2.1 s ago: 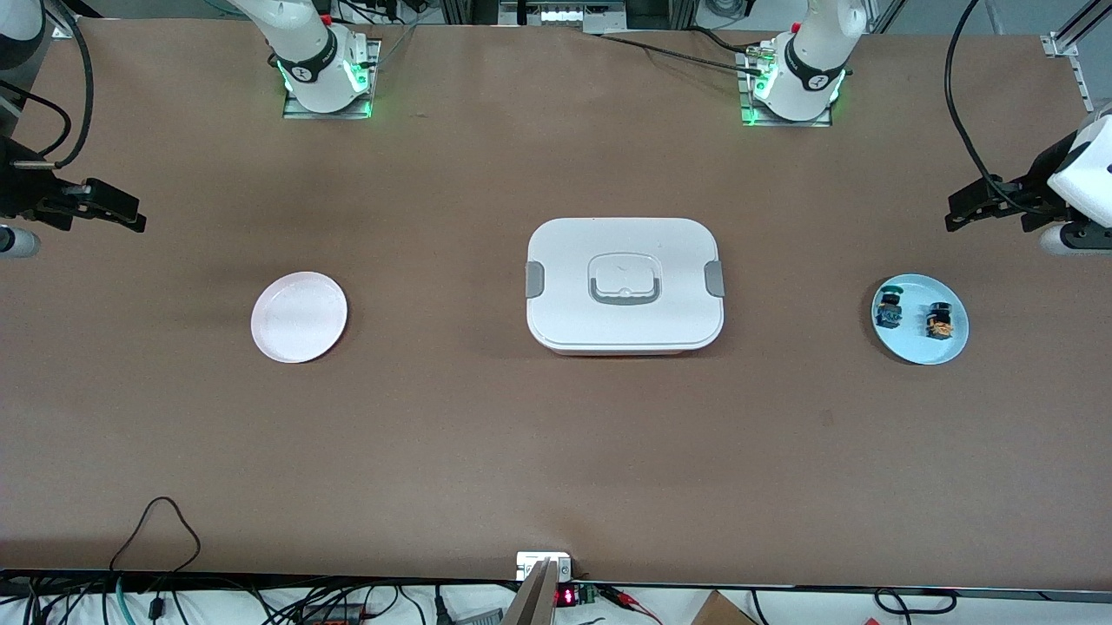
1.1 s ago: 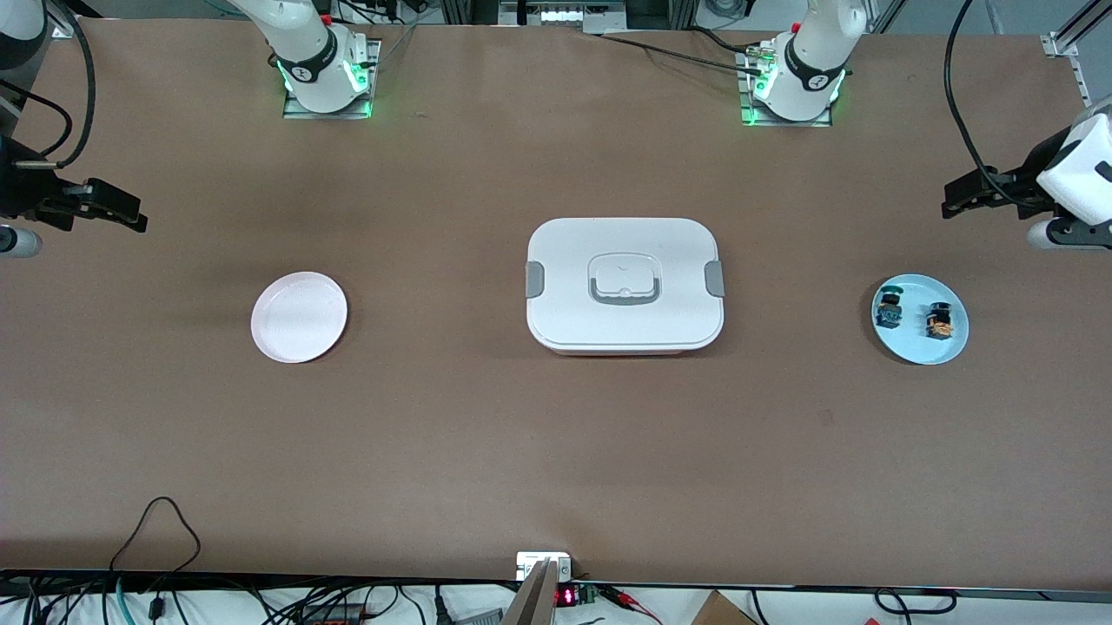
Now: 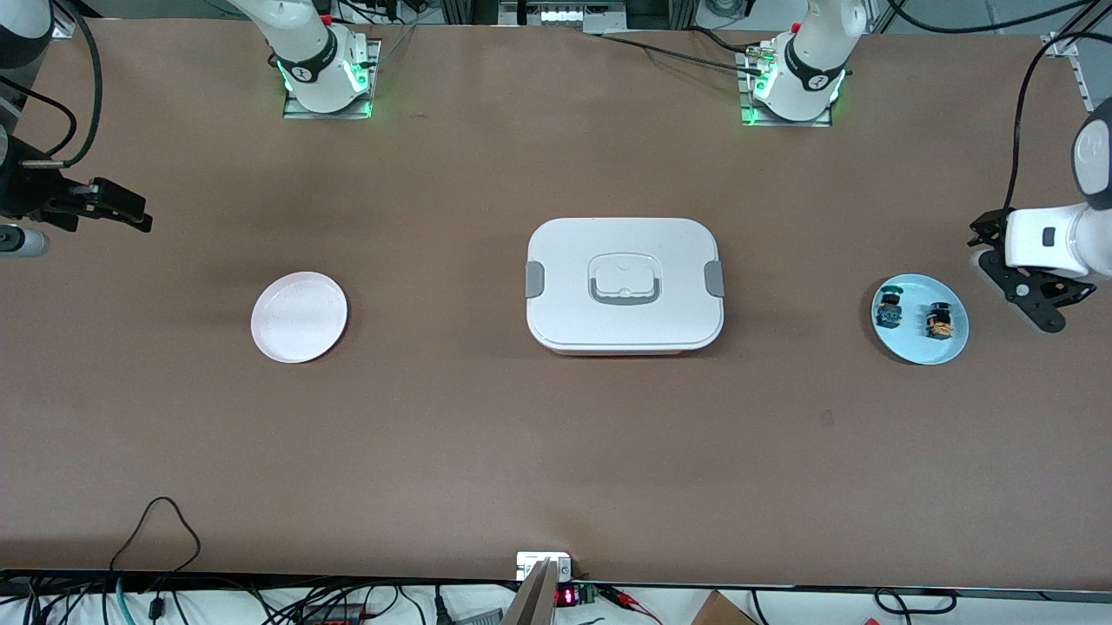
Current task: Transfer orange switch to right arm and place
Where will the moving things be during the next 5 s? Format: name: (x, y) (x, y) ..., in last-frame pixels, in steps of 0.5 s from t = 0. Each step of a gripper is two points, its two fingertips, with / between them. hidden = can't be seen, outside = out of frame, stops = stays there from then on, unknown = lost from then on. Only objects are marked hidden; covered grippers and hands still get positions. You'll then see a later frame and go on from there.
orange switch: (938, 321) (938, 321) (938, 321) (938, 321) (938, 321) (938, 321) (938, 321) (937, 322) (937, 325) (927, 321) (846, 289)
robot's left gripper: (975, 242)/(1019, 286) (966, 271)/(986, 320) (959, 284)/(962, 332) (958, 292)/(953, 336) (950, 298)/(945, 340) (945, 301)/(939, 343) (946, 300)/(942, 342) (944, 307)/(941, 339) (940, 313)/(938, 344) (940, 307)/(936, 340) (854, 268)/(841, 306)

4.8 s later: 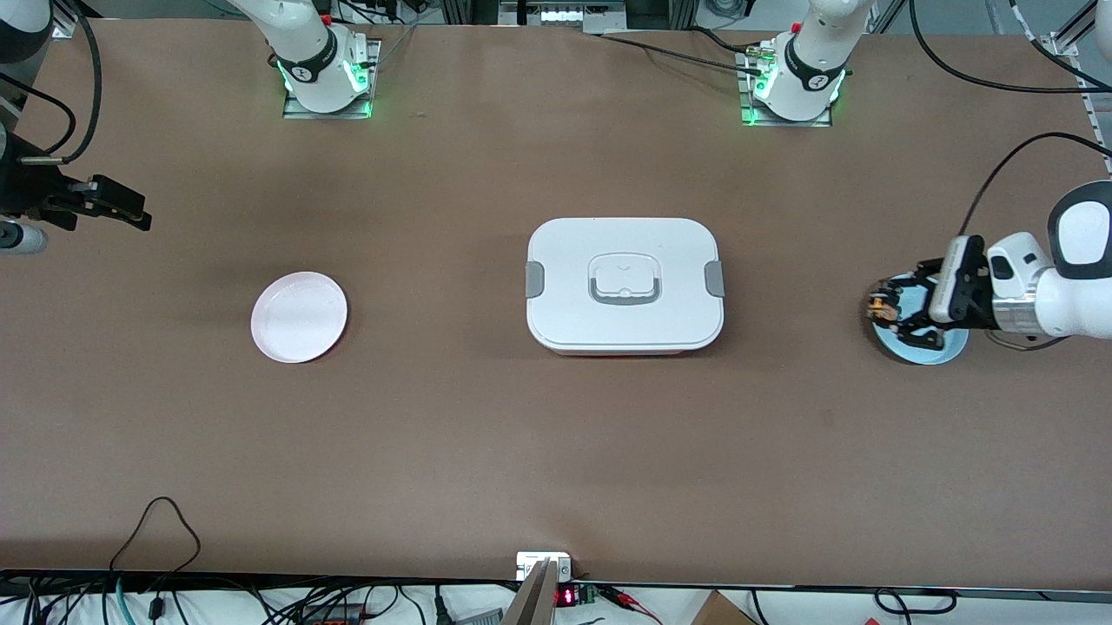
orange switch: (884, 306) (774, 258) (691, 239) (609, 223) (593, 215) (583, 211) stops
robot's left gripper: (890, 285)/(879, 322) (784, 236)/(769, 277) (703, 216)/(688, 261) (615, 196)/(605, 244) (590, 188)/(583, 237) stops
robot's right gripper: (76, 224)/(146, 224) (77, 225)/(147, 225) (92, 223)/(158, 221) (210, 214)/(248, 191) (324, 237)/(328, 216) (433, 247)/(436, 230) (539, 231)/(545, 217) (577, 225)/(585, 211) (591, 217)/(598, 204) (596, 216)/(603, 201) (606, 212)/(610, 203)

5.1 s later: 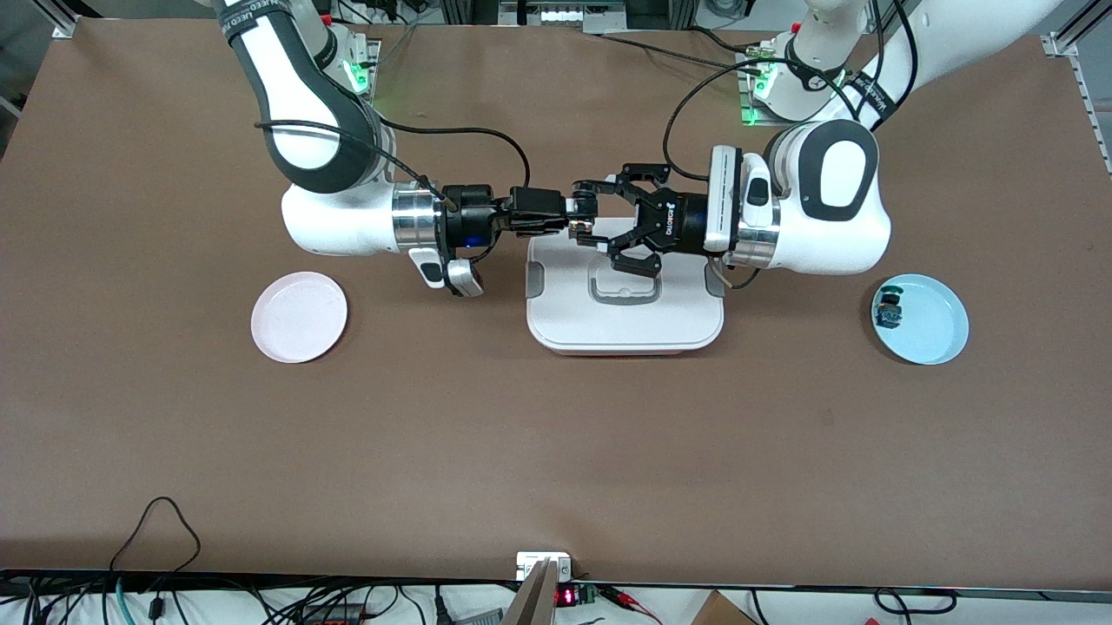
orange switch: (584, 212) (584, 212) (582, 212) (562, 222) (489, 243) (414, 242) (342, 234) (295, 247) (271, 271) (268, 289) (283, 298)
robot's left gripper: (583, 189)/(577, 237) (583, 189)/(577, 237) (599, 187)/(591, 250) (684, 210)/(675, 274) (799, 218)/(783, 278) (819, 226)/(804, 286) (836, 198)/(836, 263) (873, 194)/(899, 258) (928, 243)/(974, 300) (965, 224)/(1032, 257) (944, 202)/(1014, 212)
robot's right gripper: (606, 212)/(610, 203) (606, 212)/(610, 203) (605, 214)/(608, 205) (593, 223)/(596, 213) (510, 249)/(507, 241) (433, 249)/(435, 240) (346, 231)/(358, 221) (274, 267)/(289, 252) (257, 296)/(270, 277) (255, 306)/(265, 287) (274, 314)/(283, 295)

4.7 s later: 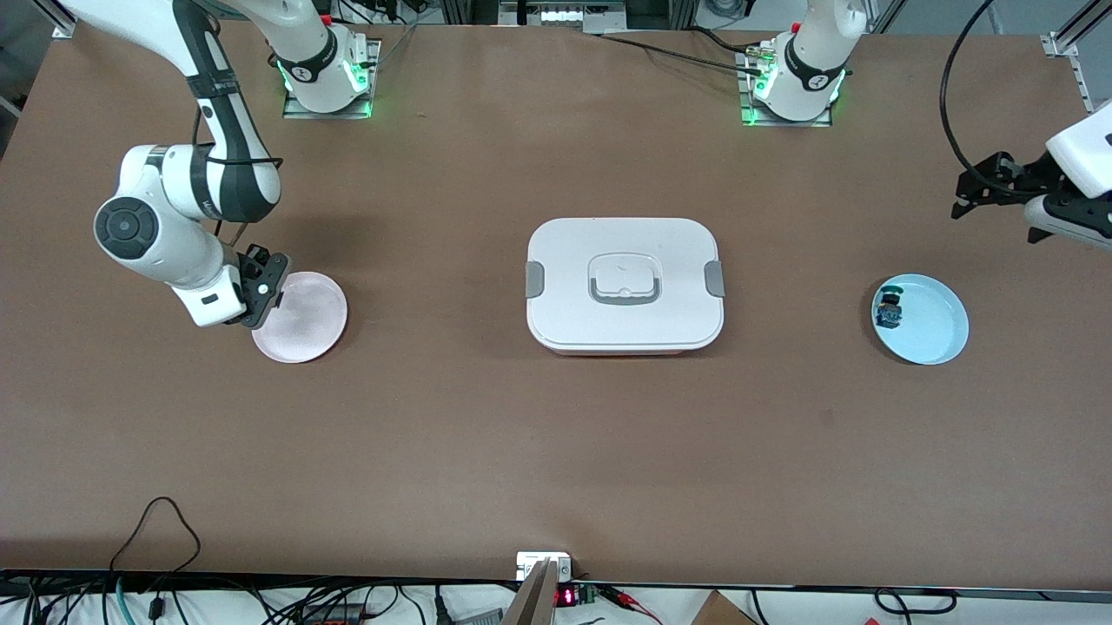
orange switch: (273, 292) (289, 302) (296, 305) stops
robot's left gripper: (956, 214)/(1026, 236) (941, 202)/(1011, 210) (946, 201)/(1018, 209) stops
robot's right gripper: (261, 310)/(271, 290) (282, 319)/(289, 300) (294, 326)/(300, 307) (298, 326)/(303, 308) (297, 326)/(305, 300) (281, 334)/(295, 290) (238, 330)/(269, 283) (192, 306)/(248, 273) (173, 243)/(240, 232) (69, 241)/(140, 244) (67, 252)/(135, 256)

